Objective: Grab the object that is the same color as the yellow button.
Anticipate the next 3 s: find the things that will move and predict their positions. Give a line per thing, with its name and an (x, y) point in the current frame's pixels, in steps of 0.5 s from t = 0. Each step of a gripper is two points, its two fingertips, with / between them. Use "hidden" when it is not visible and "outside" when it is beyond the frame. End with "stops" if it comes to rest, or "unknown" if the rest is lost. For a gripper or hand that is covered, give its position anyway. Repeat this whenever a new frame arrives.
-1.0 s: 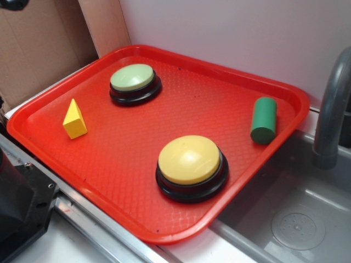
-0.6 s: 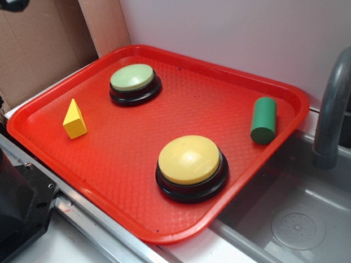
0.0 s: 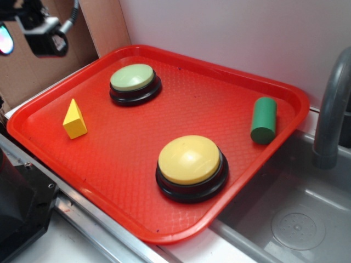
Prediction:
yellow triangular block: (75, 121) (75, 121) (75, 121) (75, 121) (75, 121) (67, 112) (76, 76)
robot's right gripper: (11, 55)/(55, 56) (32, 96)/(77, 95) (46, 116)/(89, 114) (58, 126)/(98, 124) (64, 129)/(98, 126) (66, 121)/(90, 119) (78, 83)/(103, 86)

